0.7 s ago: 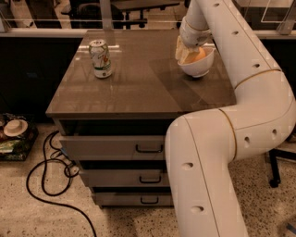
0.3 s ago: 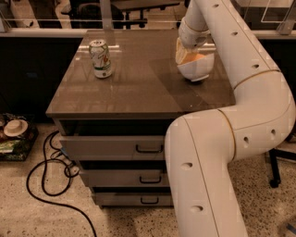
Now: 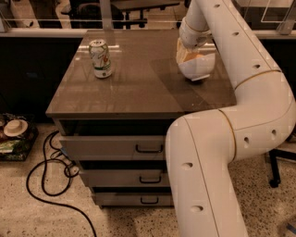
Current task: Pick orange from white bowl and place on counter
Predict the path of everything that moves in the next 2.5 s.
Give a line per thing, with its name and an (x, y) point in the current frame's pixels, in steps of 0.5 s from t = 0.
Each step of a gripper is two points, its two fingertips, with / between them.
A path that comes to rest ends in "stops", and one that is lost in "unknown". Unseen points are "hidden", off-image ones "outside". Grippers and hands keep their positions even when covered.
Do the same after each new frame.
orange: (198, 62) (199, 62) (198, 65) (195, 68) stops
robot gripper: (178, 62)/(184, 68) (180, 60)/(185, 65) (179, 51)/(188, 67) (177, 37)/(194, 70) (176, 31)/(196, 71) (175, 30)/(196, 70)

